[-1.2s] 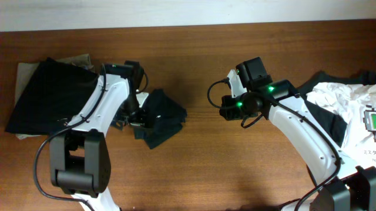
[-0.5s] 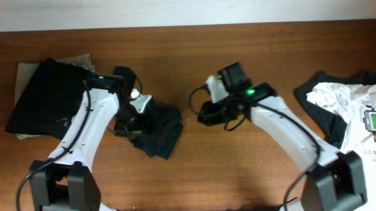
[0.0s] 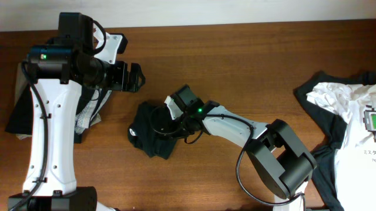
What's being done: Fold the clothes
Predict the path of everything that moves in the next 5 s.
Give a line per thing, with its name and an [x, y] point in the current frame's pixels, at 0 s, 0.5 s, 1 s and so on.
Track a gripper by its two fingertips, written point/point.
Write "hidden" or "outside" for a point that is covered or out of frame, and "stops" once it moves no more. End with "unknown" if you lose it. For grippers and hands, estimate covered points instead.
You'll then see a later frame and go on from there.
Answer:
small black garment with white logo: [154, 130] [158, 130] [160, 130] [169, 135] [184, 144] [189, 147] [170, 127] [125, 77] [49, 97] [47, 99] hidden
robot's left gripper: [114, 79]/[144, 81] [110, 80]/[141, 82] [121, 123]/[143, 120] [130, 131]/[148, 128] [157, 154]/[158, 154] [166, 142]/[170, 142] [174, 145]/[183, 141] [122, 76]/[123, 75] outside/[17, 81] [75, 70]/[119, 94] [76, 68]/[120, 90]
robot's right gripper: [159, 137]/[166, 136] [186, 128]/[186, 128] [161, 149]/[174, 144] [190, 146]/[190, 146] [203, 159]/[203, 159] [194, 149]/[194, 149] [198, 162]/[198, 162] [218, 123]/[219, 123] [221, 123]/[221, 123] [257, 104]/[293, 93] [275, 114]/[314, 105]

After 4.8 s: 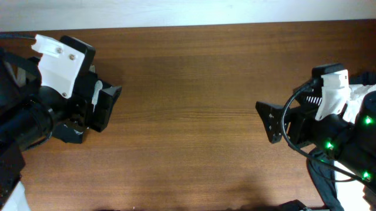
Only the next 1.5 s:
robot's left gripper: [76, 68]/[120, 90] [76, 69]/[120, 91] [76, 69]/[120, 91] [86, 74]/[128, 91]
robot's right gripper: [257, 105]/[293, 94] [261, 133]/[291, 128] [258, 131]/[288, 125] [258, 131]/[288, 125]

